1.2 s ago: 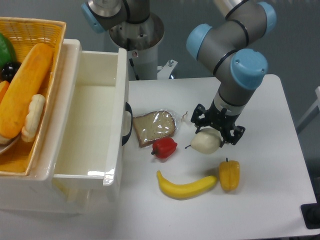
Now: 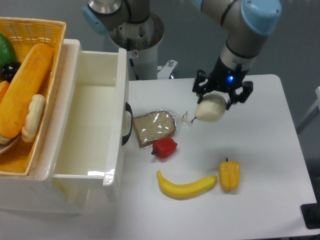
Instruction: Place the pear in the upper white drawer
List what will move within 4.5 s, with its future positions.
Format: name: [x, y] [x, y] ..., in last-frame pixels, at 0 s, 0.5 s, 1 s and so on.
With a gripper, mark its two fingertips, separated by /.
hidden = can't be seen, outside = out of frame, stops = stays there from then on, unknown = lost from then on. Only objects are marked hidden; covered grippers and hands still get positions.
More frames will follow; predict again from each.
pale pear: [210, 108] [190, 96] [157, 91] [131, 95] [114, 102] [97, 110] [91, 112] [93, 129] [98, 159] [98, 159]
gripper: [222, 108]/[205, 104] [202, 95]/[183, 93] [166, 84]/[145, 82] [136, 93]/[115, 91] [116, 107]/[95, 103] [108, 110]/[85, 106] [108, 112]/[80, 106] [109, 112]/[76, 105] [113, 114]/[79, 106] [159, 113]/[124, 105]

